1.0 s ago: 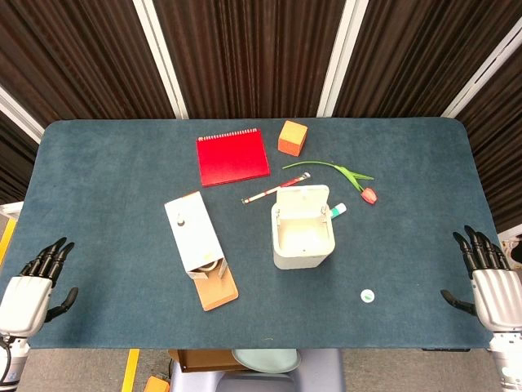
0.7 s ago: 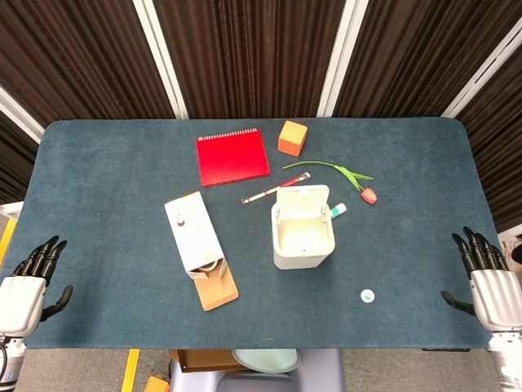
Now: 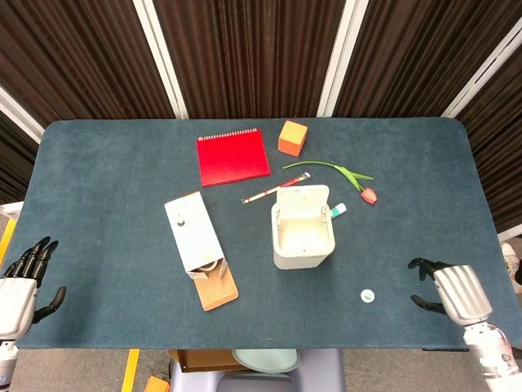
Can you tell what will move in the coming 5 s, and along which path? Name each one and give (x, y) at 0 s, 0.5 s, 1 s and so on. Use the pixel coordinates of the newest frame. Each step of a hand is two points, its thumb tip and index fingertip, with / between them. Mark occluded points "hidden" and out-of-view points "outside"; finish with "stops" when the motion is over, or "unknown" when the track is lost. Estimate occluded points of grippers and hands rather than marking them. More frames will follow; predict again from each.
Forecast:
small white bottle cap with green print: (368, 296) (368, 296) (368, 296) (368, 296) (368, 296) (368, 294) (368, 282) (366, 246) (331, 224) (314, 228) hidden
left hand: (64, 287)/(57, 242) (61, 288)/(56, 243) (62, 288)/(57, 244) (62, 288)/(58, 246) (62, 289)/(60, 250) (61, 289)/(60, 251) (62, 290)/(60, 253) stops
right hand: (413, 296)/(409, 266) (383, 290)/(379, 275) (372, 301)/(362, 281) (373, 306)/(362, 286) (371, 305)/(361, 287) (369, 303)/(362, 287) (368, 291)/(364, 275) (366, 256)/(363, 238) (332, 234)/(327, 216) (322, 237)/(317, 215) (366, 237)/(366, 203)

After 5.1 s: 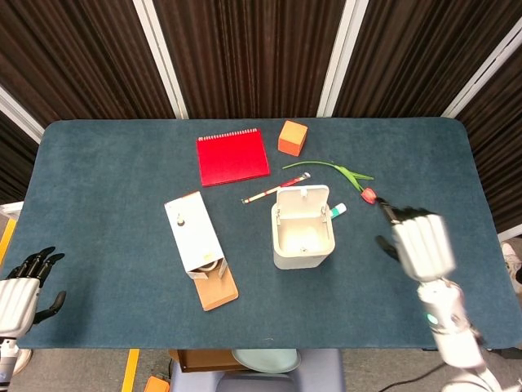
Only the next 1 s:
right hand: (378, 238)/(378, 199) (455, 274)/(466, 224) (456, 283)/(468, 226)

